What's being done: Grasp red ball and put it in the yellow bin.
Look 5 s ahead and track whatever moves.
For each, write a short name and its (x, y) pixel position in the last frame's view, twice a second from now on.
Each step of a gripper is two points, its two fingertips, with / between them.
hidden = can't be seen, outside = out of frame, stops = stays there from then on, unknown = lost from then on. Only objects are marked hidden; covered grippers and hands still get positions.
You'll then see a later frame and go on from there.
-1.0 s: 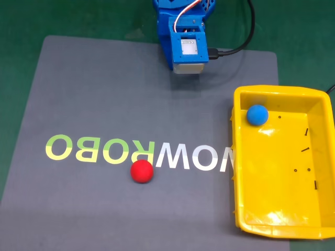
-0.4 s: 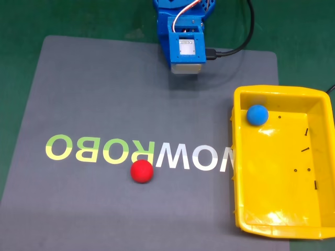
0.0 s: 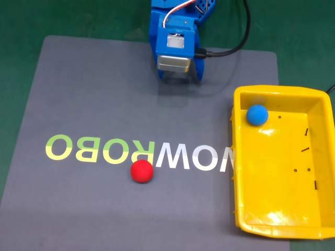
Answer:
red ball: (142, 171) (142, 171) (142, 171) (142, 171) (142, 171) (142, 171) hidden hidden (184, 163) (285, 120) (303, 113)
blue robot gripper: (161, 78)/(200, 80) (149, 95)/(192, 99) (124, 129)/(169, 136) (121, 150)/(165, 158) (123, 161)/(163, 169) (127, 166)/(161, 172) (129, 168)/(155, 173) (132, 170)/(156, 174) (170, 168)/(197, 167) (273, 131)/(298, 116) (290, 126)/(316, 109)

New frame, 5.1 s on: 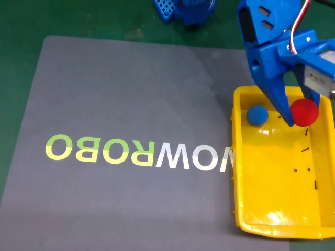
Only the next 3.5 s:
red ball: (304, 112) (302, 131) stops
blue robot gripper: (292, 125)/(317, 108) (290, 127)/(327, 107) (242, 107)/(268, 95) (191, 85)/(204, 82) (174, 71)/(181, 71) stops

